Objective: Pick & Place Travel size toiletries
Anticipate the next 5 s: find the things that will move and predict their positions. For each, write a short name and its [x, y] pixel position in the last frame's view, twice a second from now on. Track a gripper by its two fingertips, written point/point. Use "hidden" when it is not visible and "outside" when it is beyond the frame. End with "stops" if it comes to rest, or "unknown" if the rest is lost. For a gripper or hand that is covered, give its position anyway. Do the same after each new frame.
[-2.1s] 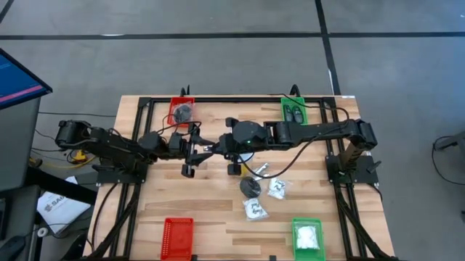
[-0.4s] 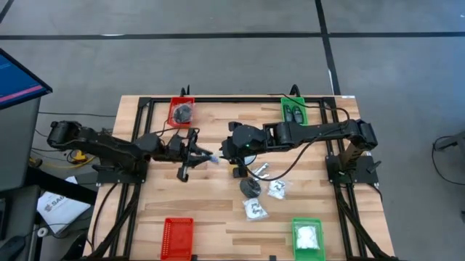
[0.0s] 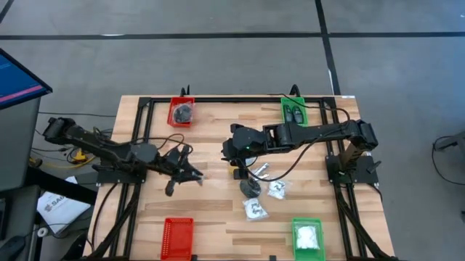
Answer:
silver toiletry tube: [198, 179] [186, 198] [184, 213] [183, 217] [178, 227] [179, 230] [181, 231] stops
red plastic basket: [177, 239] [177, 239] [177, 242] [177, 248] [177, 249] [177, 249] [177, 246] [177, 244] stops
robot's left gripper: [203, 175]/[202, 177] [190, 197]/[189, 199] [188, 214]/[187, 216] [188, 216]/[187, 219] [180, 230]/[178, 232] [182, 235]/[180, 237] [188, 229]/[186, 232] [189, 227]/[187, 230] [190, 225]/[186, 232] [197, 205]/[193, 212] [204, 190]/[202, 197]
robot's right gripper: [222, 158]/[221, 152] [226, 165]/[225, 159] [229, 166]/[228, 160] [229, 164]/[229, 158] [230, 164]/[230, 158] [230, 164]/[230, 158] [231, 164]/[231, 158] [231, 164]/[231, 158] [231, 164]/[231, 158] [239, 153]/[239, 147] [261, 167]/[261, 161]

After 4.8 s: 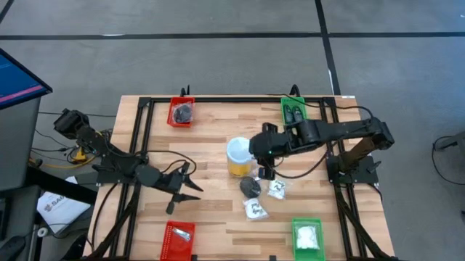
robot's right gripper: [253, 157]/[254, 151] [268, 169]/[268, 164] [269, 163]/[270, 158] [267, 164]/[268, 159] [266, 166]/[267, 160] [265, 169]/[267, 159] [264, 170]/[265, 160] [263, 168]/[262, 160] [260, 168]/[259, 160] [259, 170]/[257, 162] [261, 168]/[261, 167]

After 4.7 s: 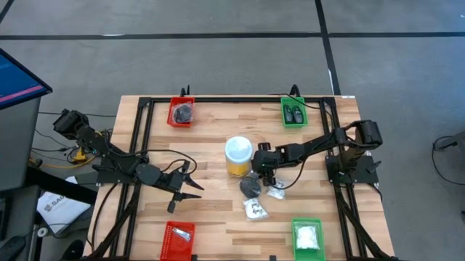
slim silver toiletry tube: [259, 170] [261, 166] [264, 161] [264, 162] [257, 166] [243, 164] [235, 162] [230, 161] stops
robot's left gripper: [204, 190]/[202, 197] [204, 190]/[202, 197] [204, 190]/[202, 197] [205, 189]/[203, 195] [208, 179]/[206, 186] [210, 166]/[209, 172] [211, 158]/[210, 165] [219, 151]/[219, 161] [229, 151]/[228, 163] [229, 155]/[228, 164] [228, 159]/[228, 161]
robot's right gripper: [259, 171]/[258, 163] [263, 168]/[263, 166] [265, 164]/[265, 163] [263, 164]/[263, 162] [254, 170]/[254, 168] [237, 168]/[236, 166] [227, 165]/[227, 162] stops

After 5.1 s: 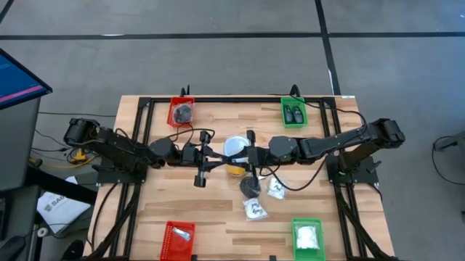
slim silver toiletry tube: [231, 161] [225, 168] [219, 175] [200, 191] [186, 214] [181, 229] [184, 234] [185, 236] [185, 236] [186, 242] [186, 249]
robot's left gripper: [228, 159]/[228, 161] [228, 160]/[228, 162] [225, 167]/[224, 169] [206, 189]/[205, 190] [192, 215]/[191, 217] [186, 230]/[184, 232] [186, 236]/[184, 238] [187, 236]/[184, 239] [188, 235]/[185, 238] [188, 234]/[185, 238] [198, 223]/[195, 227]
robot's right gripper: [227, 163]/[227, 160] [227, 165]/[227, 159] [230, 169]/[229, 161] [232, 170]/[231, 162] [232, 170]/[231, 162] [233, 171]/[232, 163] [234, 171]/[233, 163] [234, 171]/[233, 163] [234, 171]/[233, 163] [234, 171]/[233, 163] [241, 174]/[240, 166]

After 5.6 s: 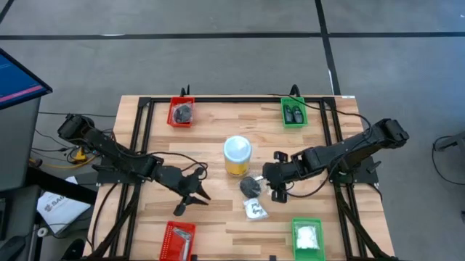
white plastic packet: [278, 188] [278, 188] [278, 188] [278, 188] [278, 188] [278, 188] [278, 187] [286, 200] [293, 214] [298, 232] [304, 250]
robot's left gripper: [210, 200]/[209, 204] [211, 199]/[209, 203] [211, 199]/[210, 204] [212, 199]/[210, 204] [212, 199]/[210, 204] [212, 199]/[210, 204] [212, 199]/[210, 203] [214, 194]/[212, 198] [216, 185]/[215, 189] stops
robot's right gripper: [266, 184]/[267, 177] [279, 181]/[281, 176] [283, 179]/[285, 175] [284, 182]/[286, 179] [285, 182]/[286, 179] [285, 179]/[285, 179] [285, 179]/[285, 179] [288, 191]/[288, 191] [303, 223]/[303, 223] [313, 242]/[313, 242] [316, 256]/[316, 256]

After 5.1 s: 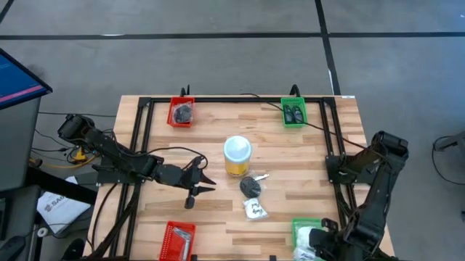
white plastic packet: [305, 254] [310, 253] [313, 249] [317, 251] [314, 250] [312, 251] [310, 250] [309, 250] [309, 249] [309, 249] hidden
robot's right gripper: [317, 256]/[317, 256] [322, 256]/[322, 256] [322, 256]/[322, 256] [326, 255]/[326, 255] [325, 254]/[325, 254] [323, 253]/[323, 253] [320, 251]/[320, 251] [316, 248]/[316, 246] [311, 250]/[314, 239] [302, 245]/[304, 232] [298, 241]/[300, 228]

